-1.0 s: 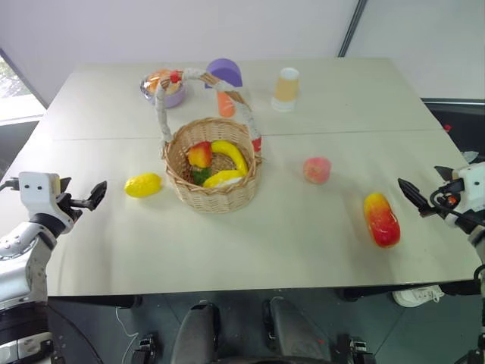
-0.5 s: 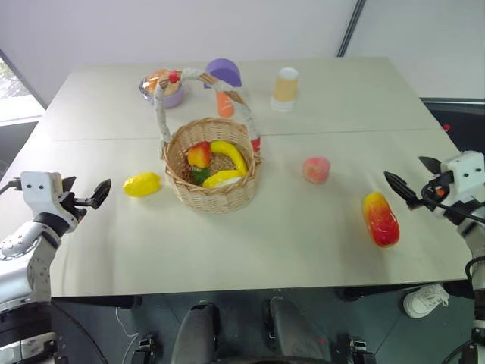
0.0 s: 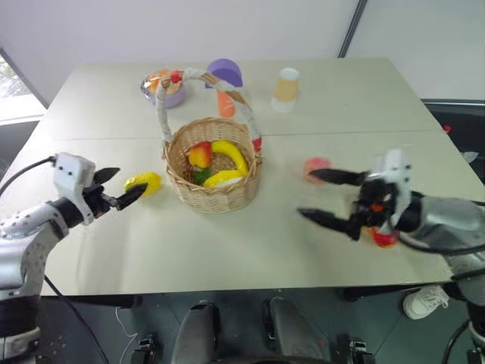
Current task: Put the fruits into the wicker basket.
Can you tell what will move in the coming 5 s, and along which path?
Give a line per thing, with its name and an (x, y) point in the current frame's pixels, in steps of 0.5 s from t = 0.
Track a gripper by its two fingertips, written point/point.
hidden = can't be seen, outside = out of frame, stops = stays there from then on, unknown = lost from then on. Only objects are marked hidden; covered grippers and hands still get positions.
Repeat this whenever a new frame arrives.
yellow lemon: (143, 185) (142, 181) (135, 180) (208, 140) (214, 167) (214, 166) (214, 166) (217, 167) stops
pink peach: (317, 170) (317, 170) (317, 170) (317, 170) (317, 170) (313, 170) (286, 171) (229, 168) (192, 167) hidden hidden
left gripper: (120, 168)/(148, 184) (145, 168)/(166, 192) (134, 171)/(152, 187) (207, 127)/(227, 148) (218, 130)/(240, 158) (218, 167)/(235, 200) (183, 160)/(204, 187) (174, 157)/(196, 185) (189, 155)/(210, 184) (257, 171)/(269, 208) (255, 174)/(267, 210)
right gripper: (308, 173)/(297, 210) (262, 192)/(254, 234) (261, 188)/(251, 228) (273, 168)/(258, 204) (315, 153)/(291, 174) (319, 156)/(300, 169) (288, 152)/(277, 174) (245, 128)/(225, 162) (265, 136)/(242, 175) (409, 215)/(375, 222) (392, 204)/(365, 224)

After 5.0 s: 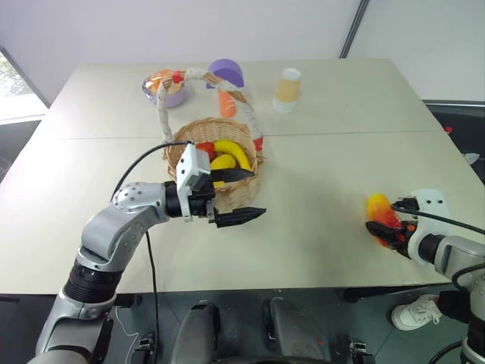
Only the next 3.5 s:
yellow lemon: (221, 166) (221, 166) (221, 166) (221, 166) (222, 165) (227, 160) (381, 142) (385, 144)
pink peach: hidden (184, 171) (191, 171) (191, 171) (186, 170) (198, 165) (350, 131) (353, 134)
red and yellow mango: (386, 220) (305, 187) (199, 136) (214, 156) (208, 155) (216, 147) (386, 124) (386, 124)
wicker basket: (211, 154) (211, 154) (211, 154) (211, 154) (214, 153) (224, 150) (384, 128) (389, 130)
yellow banana: (233, 153) (233, 153) hidden (233, 153) (234, 153) (243, 155) (397, 140) (402, 143)
half-peeled banana: (223, 179) (223, 179) (223, 179) (223, 179) (224, 178) (228, 175) (374, 145) (378, 148)
small red and yellow pear: (202, 152) (202, 152) (202, 152) (202, 152) (202, 152) (205, 149) (364, 125) (367, 127)
left gripper: (255, 174)/(267, 210) (192, 152)/(211, 180) (155, 162)/(177, 189) (169, 151)/(192, 179) (190, 152)/(212, 179) (192, 154)/(214, 180) (212, 152)/(231, 178) (202, 160)/(221, 182)
right gripper: (392, 204)/(365, 224) (312, 177)/(295, 202) (211, 134)/(194, 153) (226, 162)/(208, 201) (268, 134)/(245, 152) (273, 133)/(260, 136) (424, 132)/(409, 149) (444, 133)/(432, 132)

